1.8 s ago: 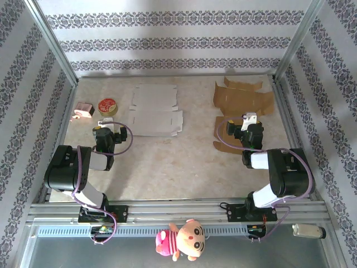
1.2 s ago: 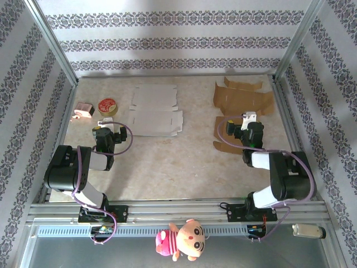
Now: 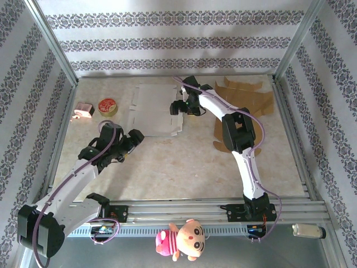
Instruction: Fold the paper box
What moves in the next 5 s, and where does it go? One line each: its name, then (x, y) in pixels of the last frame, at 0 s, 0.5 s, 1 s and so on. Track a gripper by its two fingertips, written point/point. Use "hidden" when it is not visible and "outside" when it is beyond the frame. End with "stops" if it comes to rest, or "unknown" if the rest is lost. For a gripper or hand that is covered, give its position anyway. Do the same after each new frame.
white and blue paper box: (155, 111) (155, 116) (155, 121) (155, 121) (154, 120) (159, 113) (171, 117) (173, 121) (167, 119) (168, 128) (169, 133)
robot's left gripper: (129, 151)/(142, 138) (134, 152)/(143, 137) (138, 157)/(144, 144) (139, 157)/(141, 149) (140, 145)/(140, 145) (139, 116)/(139, 116) (154, 122)/(154, 122) (153, 122)/(153, 122) (102, 92)/(119, 93) (115, 108)/(127, 104) (131, 128)/(142, 123)
robot's right gripper: (174, 113)/(189, 114) (180, 119)/(181, 119) (181, 129)/(181, 129) (177, 134)/(177, 134) (177, 143)/(179, 144) (187, 126)/(203, 121) (183, 103)/(188, 82) (176, 97)/(176, 94) (191, 82)/(191, 82) (196, 112)/(196, 112) (196, 115)/(196, 115)

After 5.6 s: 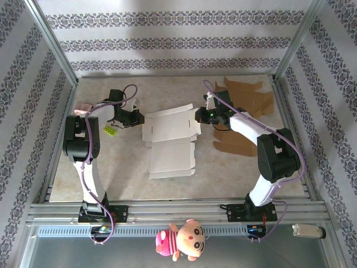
white and blue paper box: (170, 140) (178, 142) (178, 144) (176, 145) (175, 143) (176, 142) (177, 141) (177, 138) (177, 134) stops
robot's left gripper: (144, 123)/(145, 123) (151, 116)/(151, 116) (157, 116)/(157, 116) (157, 116)/(157, 116) (156, 114)/(156, 114) (156, 112)/(156, 113) (140, 110)/(148, 108) (148, 117)/(151, 112) (151, 112)/(153, 109) (158, 109)/(160, 106) (149, 109)/(153, 107)
robot's right gripper: (195, 117)/(195, 117) (196, 105)/(209, 99) (188, 113)/(192, 103) (187, 119)/(189, 114) (188, 119)/(189, 115) (190, 118)/(190, 117) (186, 113)/(186, 113) (183, 111)/(183, 111) (181, 108)/(181, 108) stops

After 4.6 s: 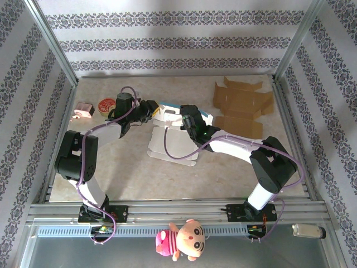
robot's left gripper: (159, 109)/(160, 106) (148, 111)/(152, 110) (150, 132)/(155, 131) (155, 125)/(161, 124) (162, 122)/(165, 122) (150, 115)/(156, 115) (138, 113)/(151, 119) (147, 114)/(155, 119) (153, 118)/(153, 118) (155, 113)/(155, 113) (157, 112)/(157, 112)
robot's right gripper: (182, 108)/(182, 108) (182, 108)/(182, 108) (182, 109)/(182, 109) (182, 110)/(182, 109) (182, 111)/(182, 111) (181, 113)/(181, 113) (181, 113)/(181, 113) (181, 113)/(181, 113) (180, 119)/(181, 112) (174, 109)/(185, 95) (180, 112)/(189, 111)

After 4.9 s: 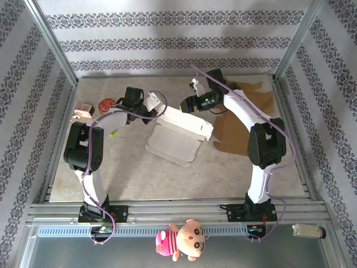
white and blue paper box: (178, 135) (180, 135) (180, 136) (180, 136) (180, 138) (176, 141) (174, 141) (173, 148) (173, 157) (171, 162) (172, 159)
robot's left gripper: (157, 112)/(157, 112) (158, 113)/(158, 113) (158, 113)/(158, 113) (158, 113)/(158, 113) (158, 116)/(158, 116) (158, 117)/(158, 118) (160, 118)/(161, 118) (164, 120)/(167, 121) (160, 118)/(168, 122) (150, 123)/(160, 127) (141, 129)/(152, 131)
robot's right gripper: (181, 109)/(190, 108) (179, 115)/(187, 114) (181, 110)/(187, 111) (181, 112)/(186, 114) (180, 114)/(185, 114) (181, 117)/(186, 117) (179, 118)/(183, 117) (178, 121)/(183, 119) (180, 125)/(183, 123) (183, 133)/(193, 127) (193, 141)/(193, 140)

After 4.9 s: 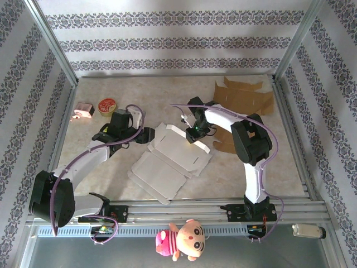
white and blue paper box: (170, 162) (177, 147) (185, 132) (184, 131) (186, 134) (188, 140) (189, 145) (188, 142) (184, 141) stops
robot's left gripper: (143, 130)/(154, 132) (135, 125)/(146, 125) (140, 119)/(145, 119) (156, 119)/(159, 120) (157, 120)/(163, 122) (157, 125)/(163, 129) (160, 127)/(165, 132) (163, 125)/(168, 129) (165, 121)/(165, 122) (166, 121)/(168, 122) (165, 123)/(171, 127)
robot's right gripper: (191, 142)/(194, 140) (191, 118)/(191, 118) (189, 107)/(189, 106) (187, 106)/(187, 105) (188, 108)/(188, 107) (190, 115)/(190, 114) (190, 117)/(190, 116) stops

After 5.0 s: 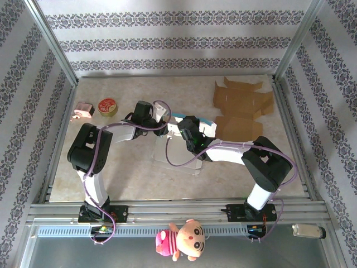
white and blue paper box: (182, 142) (182, 143) (181, 145) (181, 146) (181, 146) (181, 146) (180, 147) (180, 149) stops
robot's left gripper: (165, 123)/(171, 127) (161, 126)/(169, 133) (141, 119)/(151, 126) (148, 121)/(155, 127) (156, 124)/(162, 130) (159, 125)/(164, 130) (161, 129)/(167, 134) (156, 133)/(164, 140) (141, 123)/(156, 137) (130, 122)/(144, 134) (146, 124)/(154, 134)
robot's right gripper: (189, 118)/(189, 118) (187, 120)/(187, 120) (187, 120)/(187, 120) (187, 120)/(187, 120) (188, 121)/(188, 120) (188, 121)/(188, 120) (187, 121)/(187, 120) (184, 124)/(184, 124) stops

